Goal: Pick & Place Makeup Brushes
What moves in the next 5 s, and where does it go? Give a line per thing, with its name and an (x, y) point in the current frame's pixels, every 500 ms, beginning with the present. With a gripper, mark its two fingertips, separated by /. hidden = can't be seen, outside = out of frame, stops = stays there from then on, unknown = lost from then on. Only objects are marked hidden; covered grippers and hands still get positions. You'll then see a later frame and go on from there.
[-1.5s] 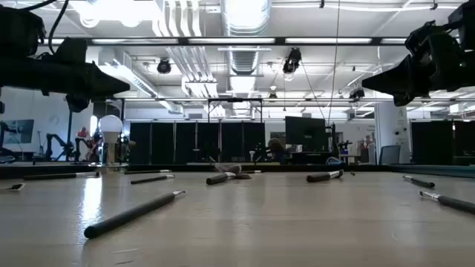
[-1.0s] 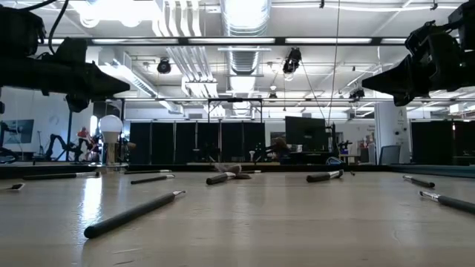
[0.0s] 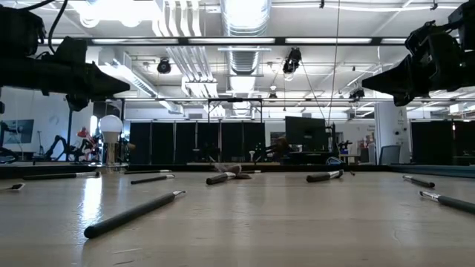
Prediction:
slim black makeup brush: (62, 176) (62, 176) (62, 176) (62, 176) (62, 176) (62, 176) (62, 176) (121, 153) (171, 112) (208, 87) (232, 85)
robot's left gripper: (127, 97)/(127, 97) (127, 97)/(127, 97) (127, 99)/(127, 99) (129, 131)/(129, 131) (109, 147)/(109, 147) (95, 164)/(100, 165) (95, 172)/(95, 172) (143, 144)/(143, 144) (195, 67)/(195, 67) (234, 50)/(234, 50) (244, 49)/(244, 49)
robot's right gripper: (362, 83)/(362, 83) (362, 83)/(362, 83) (362, 83)/(362, 83) (362, 83)/(362, 83) (361, 82)/(361, 82) (361, 75)/(361, 75) (361, 78)/(361, 78) (361, 77)/(361, 77) (360, 80)/(360, 80) (346, 67)/(346, 67) (329, 68)/(329, 68)

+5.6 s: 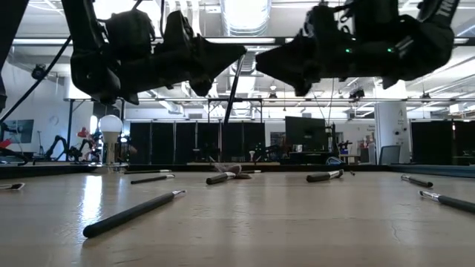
slim black makeup brush: (234, 88) (233, 88) (285, 72) (337, 56) (368, 46) hidden hidden hidden hidden hidden hidden
robot's left gripper: (242, 51)/(242, 51) (241, 49)/(241, 49) (240, 45)/(240, 45) (232, 54)/(231, 48) (220, 68)/(218, 63) (220, 73)/(219, 68) stops
robot's right gripper: (254, 58)/(254, 65) (239, 50)/(239, 57) (231, 57)/(232, 58) (273, 58)/(274, 58) outside outside outside outside outside outside outside

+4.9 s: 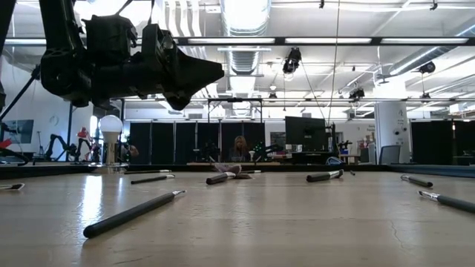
large fluffy makeup brush: (228, 176) (228, 176) (228, 176) (228, 176) (228, 176) (228, 176) (228, 176) (227, 176) (226, 173) (230, 144) (229, 98)
robot's left gripper: (221, 74)/(220, 69) (221, 74)/(220, 69) (221, 75)/(220, 70) (221, 81)/(220, 76) (220, 93)/(219, 88) (219, 120)/(220, 116) (223, 148)/(227, 146) (226, 160)/(231, 159) (229, 172)/(231, 172) (240, 129)/(240, 129) (240, 79)/(240, 79)
robot's right gripper: outside outside outside outside (368, 80)/(368, 80) (303, 116)/(303, 116) (295, 118)/(295, 118) (291, 112)/(291, 112) (289, 110)/(289, 110) (287, 106)/(287, 106) (238, 80)/(245, 87)

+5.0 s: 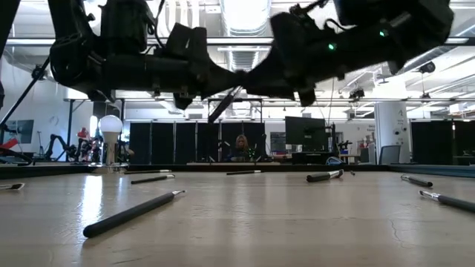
large fluffy makeup brush: (229, 98) (229, 91) (235, 84) (242, 74) (313, 55) hidden hidden hidden hidden hidden hidden
robot's left gripper: (240, 79)/(240, 79) (240, 67)/(240, 67) (244, 54)/(244, 54) (241, 53)/(241, 51) (209, 58)/(210, 54) (217, 70)/(218, 67) (217, 72)/(218, 69) stops
robot's right gripper: (238, 80)/(245, 87) (235, 75)/(243, 82) (234, 70)/(239, 75) (236, 68)/(238, 69) (307, 43)/(308, 46) (429, 9)/(428, 12) outside outside outside outside outside

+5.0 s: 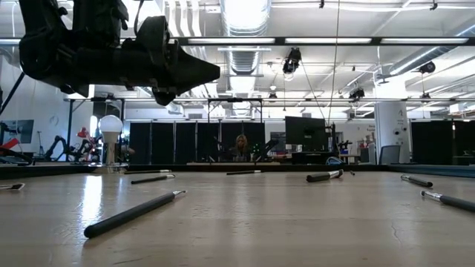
robot's left gripper: (217, 75)/(218, 71) (217, 76)/(218, 73) (215, 92)/(216, 89) (209, 104)/(209, 101) (168, 155)/(171, 154) (166, 160)/(169, 159) (168, 151)/(175, 147) (173, 171)/(184, 167) (174, 178)/(185, 177) (186, 171)/(199, 167) (168, 195)/(179, 196)
robot's right gripper: outside outside (416, 60)/(416, 60) (283, 77)/(283, 77) (265, 95)/(265, 95) (262, 92)/(262, 92) (263, 94)/(263, 94) stops

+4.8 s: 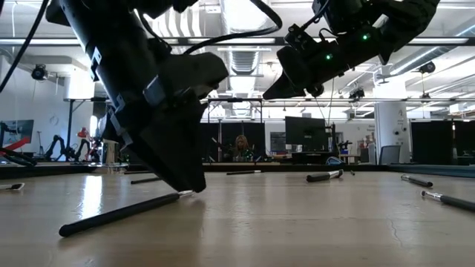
small-tipped black makeup brush: (125, 212) (153, 212) (155, 220) (150, 230) (155, 236) (197, 230) (209, 211) (207, 195) (212, 196) (212, 196) (221, 174)
robot's left gripper: (178, 192)/(190, 191) (160, 198)/(163, 199) (135, 164)/(135, 164) (133, 158)/(133, 158) (145, 164)/(122, 169) (145, 197)/(125, 205) (112, 230)/(111, 230) (128, 219)/(128, 219) (131, 218)/(131, 218) (131, 218)/(131, 218) (141, 152)/(137, 152)
robot's right gripper: (264, 96)/(264, 96) (264, 96)/(264, 96) (264, 96)/(264, 96) (264, 96)/(264, 96) (264, 96)/(264, 96) (264, 96)/(264, 96) (264, 96)/(264, 96) (286, 128)/(285, 130) (281, 173)/(275, 176) (269, 204)/(268, 204) (284, 192)/(283, 192)

